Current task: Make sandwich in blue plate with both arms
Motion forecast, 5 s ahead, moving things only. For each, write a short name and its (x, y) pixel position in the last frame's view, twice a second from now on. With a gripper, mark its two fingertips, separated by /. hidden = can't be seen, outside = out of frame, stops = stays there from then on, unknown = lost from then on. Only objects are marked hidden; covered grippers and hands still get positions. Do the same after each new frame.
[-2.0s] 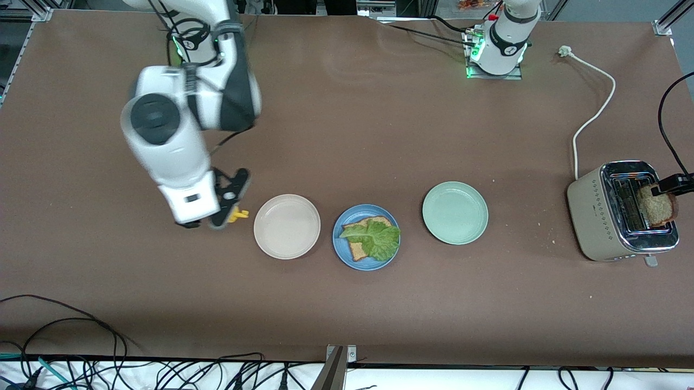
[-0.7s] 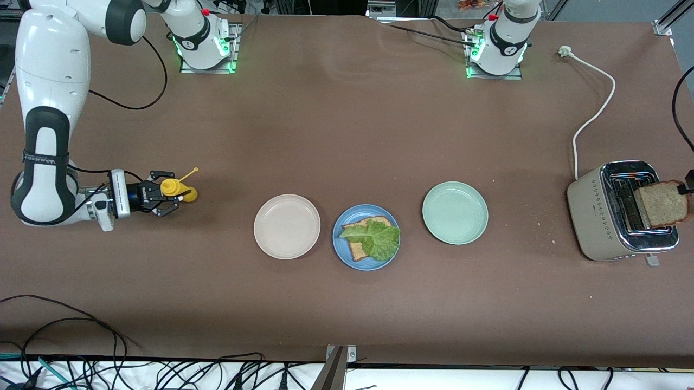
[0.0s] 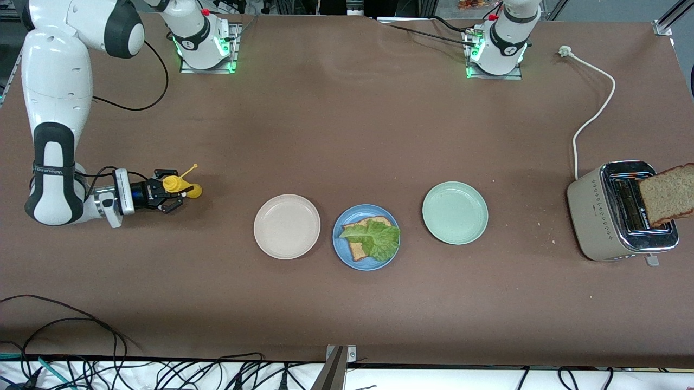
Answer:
brown bread slice: (669, 194) (651, 194) (612, 195) (559, 195) (502, 194) (463, 200) (425, 207) (398, 216) (379, 227) (359, 235) (359, 240)
robot's left gripper: outside (675, 172)/(678, 173) (631, 175)/(635, 175) (577, 175)/(580, 175) (513, 176)/(516, 176) (472, 183)/(475, 183) (433, 193)/(435, 193) (405, 207)/(408, 206) (390, 215)/(392, 214) (367, 221)/(369, 221) (369, 229)/(371, 228)
robot's right gripper: (195, 186)/(194, 183) (193, 190)/(193, 187) (194, 193)/(194, 190) (196, 194)/(195, 189) (196, 204)/(191, 180) (179, 205)/(175, 177) (137, 203)/(133, 173) (98, 189)/(106, 161) (93, 187)/(120, 165) (94, 185)/(123, 164) (98, 188)/(129, 169)

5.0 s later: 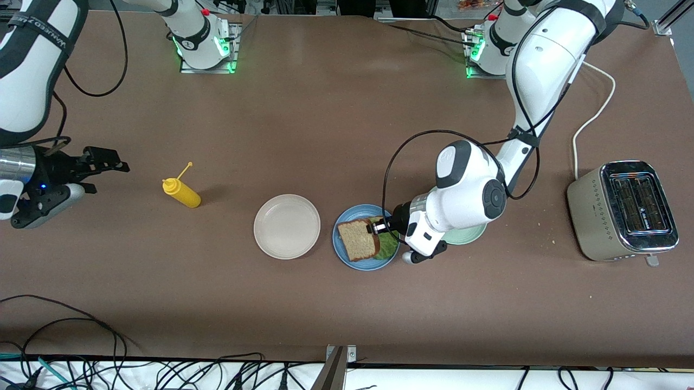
brown bread slice: (358, 239) (371, 246) (372, 246) (374, 245) stops
robot's left gripper: (368, 228)/(370, 228) (389, 243)/(396, 241) (385, 236)/(393, 234) (393, 233)/(401, 230) (399, 230)/(408, 226) (420, 216)/(431, 213) (458, 202)/(472, 199) (493, 171)/(527, 164) (534, 146)/(577, 142) (579, 135)/(626, 132) (592, 134)/(639, 129)
robot's right gripper: (97, 188)/(127, 168) (94, 181)/(132, 166) (85, 163)/(126, 152) (76, 151)/(116, 142) (79, 152)/(119, 144) (80, 153)/(120, 145) (82, 153)/(122, 148) (84, 156)/(125, 152) stops

